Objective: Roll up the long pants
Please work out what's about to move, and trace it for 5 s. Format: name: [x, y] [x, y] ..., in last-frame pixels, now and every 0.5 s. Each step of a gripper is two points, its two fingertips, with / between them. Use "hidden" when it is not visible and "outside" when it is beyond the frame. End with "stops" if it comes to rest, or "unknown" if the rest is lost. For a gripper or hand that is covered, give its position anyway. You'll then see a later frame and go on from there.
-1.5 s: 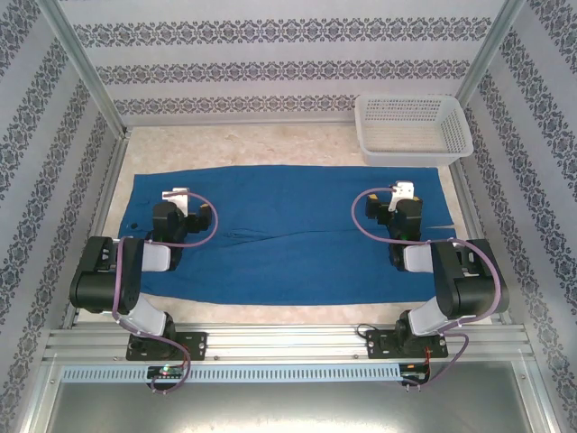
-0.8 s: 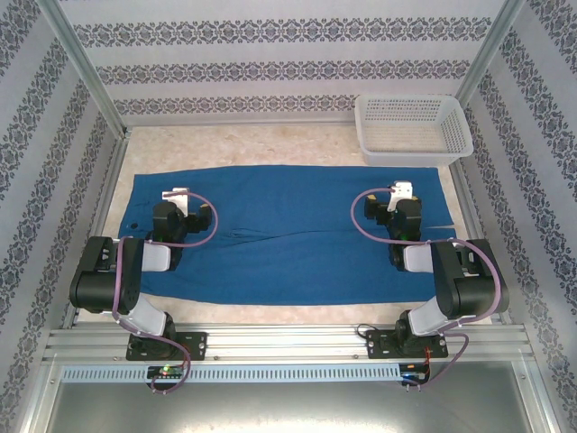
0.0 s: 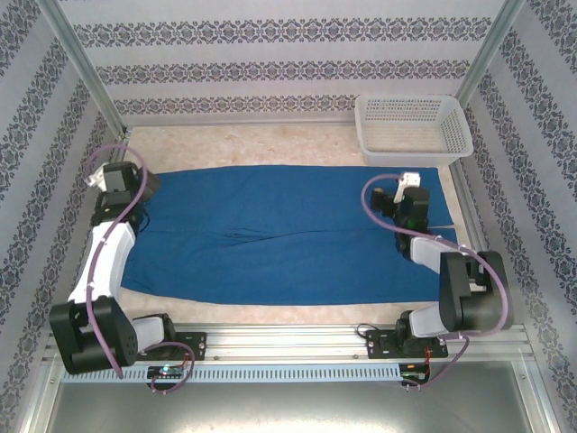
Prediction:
blue long pants: [285, 235] [285, 235] [285, 235] [285, 235] [285, 234] [285, 233] [286, 232] [287, 231] [286, 230] [286, 230] [291, 217]
robot's left gripper: [121, 202]/[146, 178] [114, 288]/[123, 254] [120, 305]/[122, 273] [118, 270]/[118, 270] [121, 267]/[121, 267] [123, 262]/[123, 262] [123, 257]/[123, 257] [126, 243]/[126, 243] [128, 246]/[128, 246] stops
robot's right gripper: [380, 191]/[409, 193] [420, 171]/[438, 189] [436, 193]/[449, 216] [438, 233]/[445, 259] [432, 270]/[433, 294] [432, 282]/[430, 302] [423, 302]/[423, 303] [446, 255]/[450, 277] [425, 289]/[425, 314] [429, 296]/[432, 313] [437, 291]/[437, 292]

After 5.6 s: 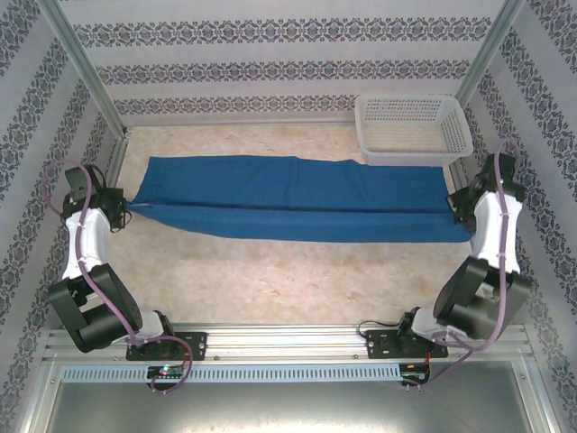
robot's left gripper: [120, 207]/[120, 206] [124, 179]/[124, 179] [139, 169]/[139, 168] [140, 168]/[140, 167] [128, 170]/[128, 170] [123, 188]/[123, 187] [116, 196]/[116, 195] [123, 198]/[123, 197] [126, 180]/[126, 180] [125, 175]/[129, 155] [128, 164]/[128, 164]
robot's right gripper: [458, 216]/[458, 216] [451, 180]/[451, 180] [443, 149]/[444, 149] [441, 159]/[442, 160] [462, 158]/[462, 158] [474, 181]/[474, 181] [475, 188]/[475, 189] [466, 193]/[467, 194] [456, 168]/[456, 168] [450, 154]/[463, 165] [444, 153]/[444, 153]

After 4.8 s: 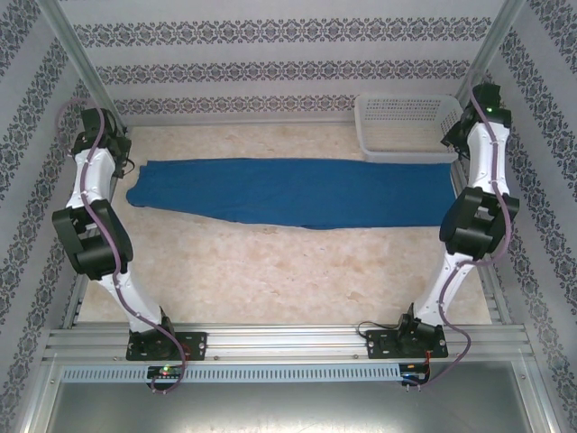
blue long pants: [297, 193] [297, 193] [297, 193] [291, 197] [289, 202] [289, 204] [287, 211] stops
robot's left gripper: [118, 168]/[122, 149] [155, 184]/[155, 184] [154, 191]/[154, 191] [147, 202]/[147, 202] [138, 215]/[138, 215] [135, 220]/[135, 219] [130, 223]/[130, 223] [130, 229]/[141, 199] [137, 227]/[147, 196] [135, 220]/[144, 190] [135, 221]/[145, 190]
robot's right gripper: [454, 145]/[474, 158] [420, 171]/[420, 172] [386, 178]/[386, 178] [381, 202]/[382, 202] [390, 195]/[391, 195] [395, 217]/[395, 218] [398, 237]/[399, 237] [410, 180]/[442, 190] [424, 195]/[453, 206] [416, 213]/[442, 222] [421, 211]/[447, 220]

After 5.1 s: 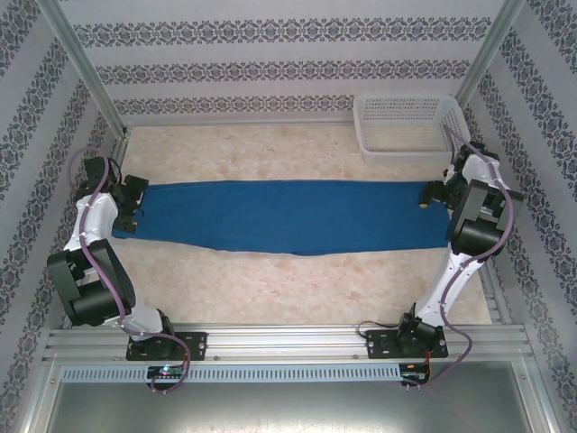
blue long pants: [287, 216] [287, 216] [287, 216] [300, 215] [341, 207] [303, 206] [285, 206] [274, 207] [265, 210] stops
robot's left gripper: [135, 221]/[145, 190] [135, 220]/[144, 190] [135, 219]/[144, 188] [135, 217]/[144, 186] [134, 216]/[143, 185] [131, 214]/[141, 183] [131, 214]/[141, 182] [131, 214]/[141, 182] [132, 214]/[142, 182] [132, 214]/[142, 182] [187, 193]/[187, 193]
robot's right gripper: [425, 207]/[452, 216] [425, 212]/[451, 220] [427, 213]/[427, 213] [452, 199]/[454, 200] [458, 158]/[460, 159] [325, 158]/[327, 159] [258, 158]/[260, 159] [234, 175]/[236, 175] [220, 197]/[222, 198] [194, 183]/[216, 196] [266, 182]/[266, 182]

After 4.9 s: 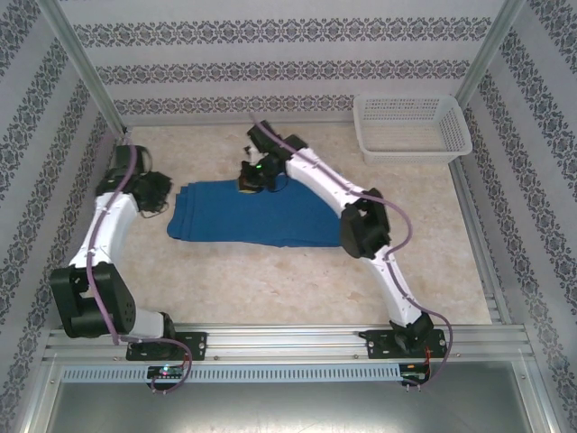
blue long pants: [263, 211] [264, 211] [264, 208] [264, 205] [263, 202] [263, 202] [262, 201] [261, 199] stops
robot's left gripper: [165, 195]/[168, 189] [225, 199]/[225, 199] [237, 181]/[237, 181] [267, 157]/[267, 157] [235, 169]/[249, 157] [245, 198]/[246, 198] [254, 190]/[254, 190] [261, 180]/[261, 180] stops
robot's right gripper: [242, 189]/[243, 189] [321, 193]/[322, 193] [311, 219]/[311, 219] [264, 246]/[265, 246] [276, 220]/[299, 204] [310, 220]/[311, 220] [301, 230]/[301, 230] [284, 235]/[305, 217] [279, 263]/[289, 238] [268, 277]/[274, 252] [262, 258]/[262, 257]

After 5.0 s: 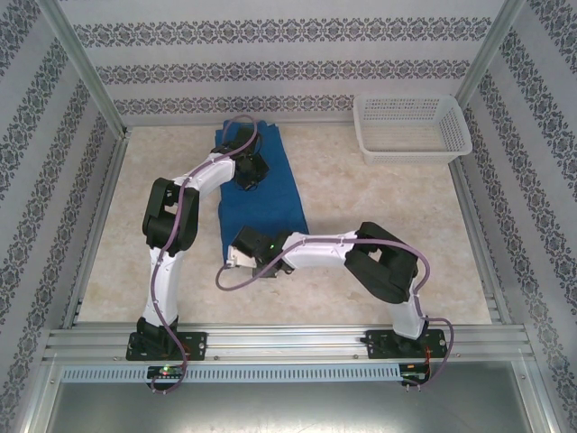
blue long pants: [259, 196] [256, 188] [257, 186] [257, 185] [258, 184] [258, 184] [258, 184] [255, 183] [252, 183] stops
robot's left gripper: [262, 178]/[262, 178] [262, 175]/[262, 175] [231, 192]/[240, 184] [206, 220]/[226, 194] [213, 245]/[224, 214] [223, 238]/[232, 207] [228, 220]/[229, 218] [222, 221]/[223, 218] [215, 227]/[216, 224] [212, 228]/[212, 225] [206, 229]/[206, 226]
robot's right gripper: [262, 259]/[262, 258] [257, 248]/[257, 248] [254, 235]/[255, 234] [256, 230]/[256, 229] [261, 228]/[262, 228] [261, 224]/[262, 223] [262, 225]/[263, 224] [265, 236]/[281, 217] [273, 256]/[287, 233] [275, 248]/[283, 230] [272, 239]/[273, 238]

